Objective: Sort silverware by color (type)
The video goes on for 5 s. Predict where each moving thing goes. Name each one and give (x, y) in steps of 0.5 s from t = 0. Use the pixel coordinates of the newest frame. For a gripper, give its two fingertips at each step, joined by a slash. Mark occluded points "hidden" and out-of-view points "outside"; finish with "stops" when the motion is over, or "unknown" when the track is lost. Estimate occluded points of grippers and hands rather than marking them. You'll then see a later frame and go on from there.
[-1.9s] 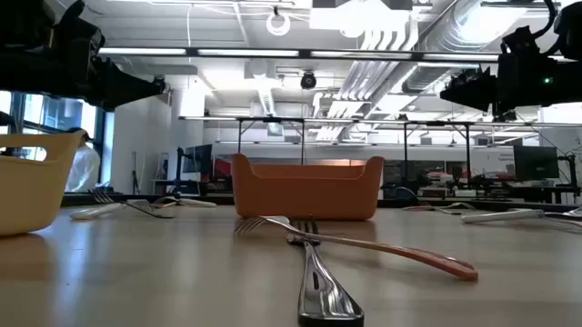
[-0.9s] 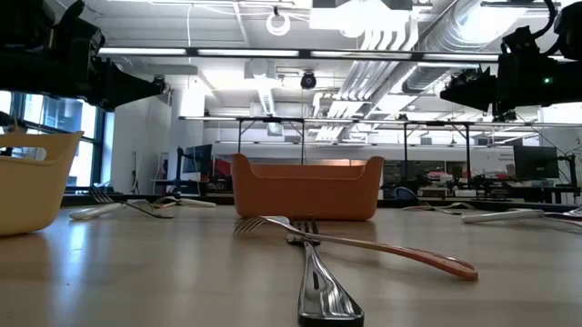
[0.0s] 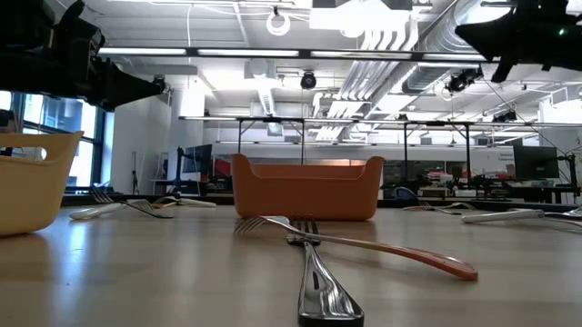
white-handled fork: (520, 215) (520, 215) (520, 215) (520, 215) (519, 215) (516, 213) (543, 147) (573, 75) hidden hidden hidden
robot's right gripper: (454, 31)/(454, 31) (416, 82)/(416, 82) (445, 138)/(447, 143) (512, 187)/(507, 188) (513, 224)/(508, 221) (510, 226)/(510, 225) (478, 145)/(478, 145) outside outside outside outside

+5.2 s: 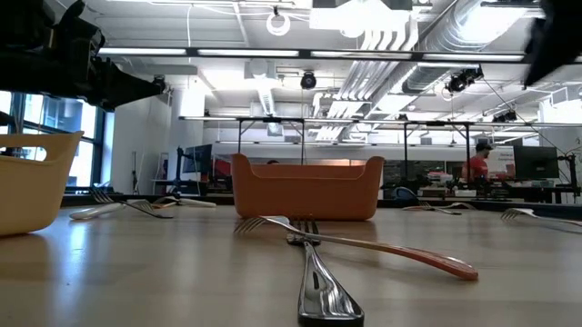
silver fork: (131, 204) (131, 204) (131, 204) (131, 204) (131, 204) (133, 205) (130, 196) (124, 124) hidden hidden hidden
robot's left gripper: (160, 91)/(160, 91) (160, 83)/(160, 83) (170, 88)/(170, 88) (149, 156)/(147, 155) (141, 190)/(128, 189) (137, 210)/(126, 211) (139, 200)/(138, 200) (132, 128)/(132, 127) (36, 52)/(36, 52) outside outside
robot's right gripper: (523, 84)/(522, 85) (387, 74)/(387, 74) (368, 82)/(368, 82) (367, 105)/(367, 105) (368, 107)/(368, 107) (368, 107)/(368, 107) (368, 107)/(368, 107) (368, 106)/(368, 106) (366, 100)/(366, 100) stops

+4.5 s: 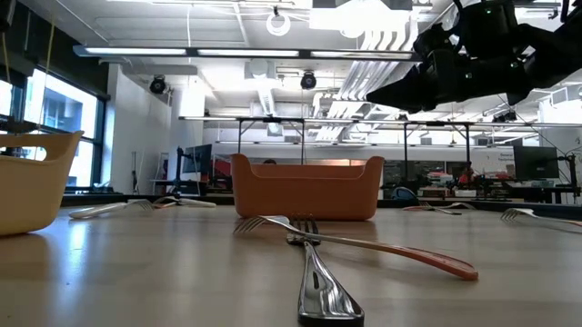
robot's left gripper: outside outside (48, 43)/(48, 43) (184, 75)/(184, 75) (203, 105)/(203, 105) (203, 113)/(203, 113) (200, 121)/(200, 121) (200, 122)/(200, 122) (199, 124)/(199, 124) (198, 127)/(198, 127) (196, 132)/(196, 132)
robot's right gripper: (366, 99)/(366, 99) (366, 101)/(366, 101) (359, 101)/(359, 101) (368, 125)/(368, 125) (430, 154)/(431, 153) (448, 186)/(446, 185) (444, 201)/(441, 200) (445, 203)/(443, 202) (423, 191)/(421, 191) (416, 203)/(411, 201) (415, 207)/(410, 206)

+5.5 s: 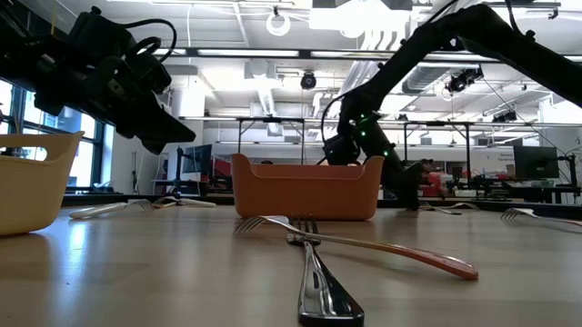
orange-handled fork: (441, 207) (419, 206) (417, 206) (417, 206) (417, 206) (417, 206) (414, 200) (400, 172) (358, 100) (323, 65) (298, 110)
silver fork: (440, 210) (440, 210) (440, 210) (440, 210) (440, 210) (440, 210) (436, 210) (428, 209) stops
orange basket: (307, 189) (307, 189) (307, 189) (307, 189) (307, 189) (307, 189) (307, 189) (307, 189) (307, 189) (310, 189) (326, 190)
robot's right gripper: (418, 215)/(417, 215) (393, 199)/(393, 199) (391, 187)/(391, 187) (388, 195)/(386, 195) (386, 203)/(385, 202) (386, 210)/(385, 210) (384, 207)/(384, 207) (378, 158)/(378, 158) (372, 78)/(372, 78) (328, 25)/(328, 25) (281, 86)/(281, 86)

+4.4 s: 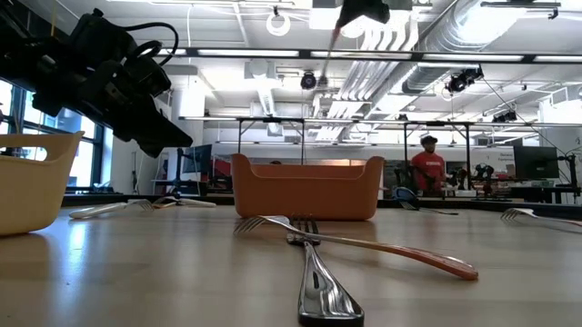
orange-handled fork: (328, 56) (303, 101) (278, 146) (311, 120) (317, 162) (328, 177) hidden hidden hidden hidden hidden
orange basket: (307, 189) (323, 190) (339, 191) (342, 191) (337, 190) stops
robot's left gripper: (190, 143)/(190, 143) (189, 144)/(189, 144) (189, 144)/(189, 144) (189, 144)/(189, 144) (188, 144)/(188, 144) (189, 144)/(189, 144) (191, 146)/(191, 146) (199, 148)/(199, 148) (212, 127)/(212, 127) (235, 123)/(234, 121) (205, 161)/(205, 160)
robot's right gripper: (339, 26)/(339, 26) (282, 74)/(282, 74) (296, 114)/(296, 114) (325, 66)/(325, 66) (337, 130)/(337, 130) (356, 155)/(361, 159) (350, 116)/(350, 116) (330, 114)/(330, 114) (352, 98)/(352, 98) (355, 92)/(355, 92) (356, 92)/(356, 92)

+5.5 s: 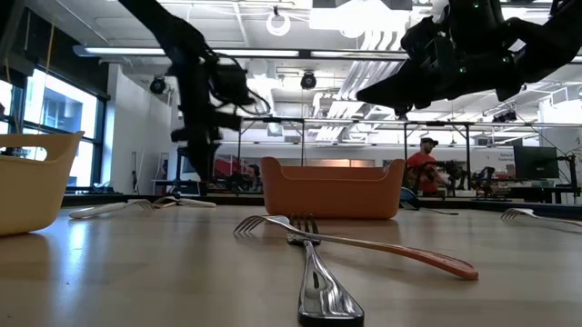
white-handled fork: (185, 202) (185, 202) (185, 202) (185, 202) (185, 202) (185, 202) (185, 202) (187, 202) (196, 202) (201, 202) (193, 203)
robot's left gripper: (209, 179)/(205, 181) (210, 193)/(204, 197) (205, 176)/(199, 179) (210, 181)/(210, 181) (202, 195)/(202, 195) (206, 196)/(206, 196) (207, 197)/(207, 197) (208, 201)/(208, 201) (227, 198)/(227, 198) (225, 190)/(224, 192) (218, 208)/(215, 210)

